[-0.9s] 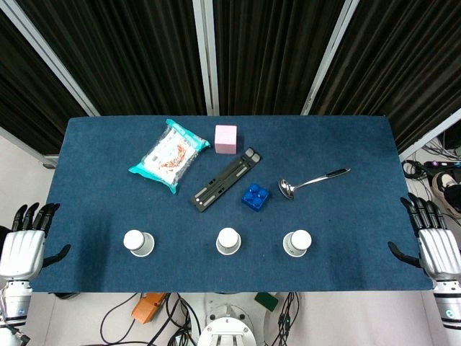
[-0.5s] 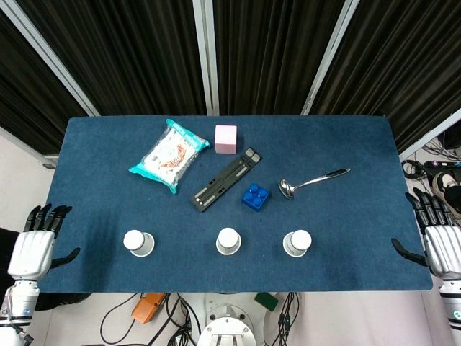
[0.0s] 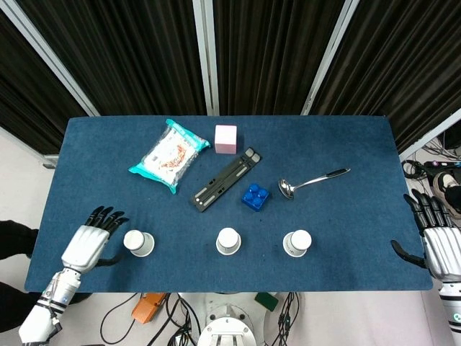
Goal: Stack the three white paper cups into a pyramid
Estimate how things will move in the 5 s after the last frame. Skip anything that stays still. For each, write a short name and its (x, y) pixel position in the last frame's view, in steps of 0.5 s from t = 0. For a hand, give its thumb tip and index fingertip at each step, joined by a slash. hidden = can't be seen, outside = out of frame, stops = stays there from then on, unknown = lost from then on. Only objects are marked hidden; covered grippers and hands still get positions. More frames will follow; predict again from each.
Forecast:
white paper cup: (139, 243) (139, 243) (148, 241) (179, 240) (202, 240) (207, 241) stops
white paper cup: (297, 243) (297, 243) (297, 243) (297, 243) (297, 243) (297, 243) (297, 243) (297, 243) (297, 243) (296, 241) (252, 236)
left robot hand: (121, 257)/(128, 219) (127, 255)/(135, 224) (139, 253)/(148, 225) (170, 250)/(180, 222) (193, 248)/(205, 222) (199, 249)/(210, 221) (189, 247)/(200, 212) (153, 238)/(161, 200) (138, 237)/(143, 199) (126, 239)/(129, 200) (118, 240)/(120, 202)
right robot hand: (392, 241)/(404, 195) (390, 240)/(402, 194) (389, 240)/(401, 194) (390, 241)/(400, 195) (392, 242)/(403, 196) (390, 242)/(401, 197) (366, 249)/(365, 204) (326, 259)/(308, 220) (308, 254)/(290, 224) (304, 249)/(292, 227) (261, 244)/(244, 221)

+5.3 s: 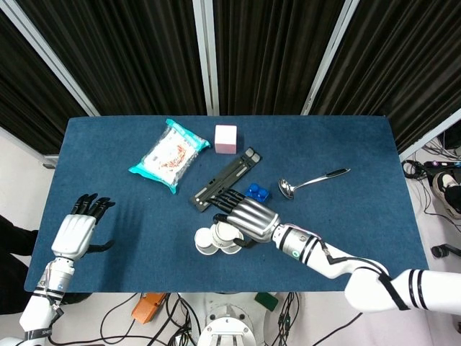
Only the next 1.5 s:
white paper cup: (225, 234) (215, 236) stops
left robot hand: (113, 241)/(115, 203) (112, 242)/(113, 204) (108, 240)/(108, 201) (104, 236)/(102, 197)
right robot hand: (235, 240)/(215, 218) (223, 242)/(201, 220) (237, 233)/(213, 206) (258, 218)/(235, 185)

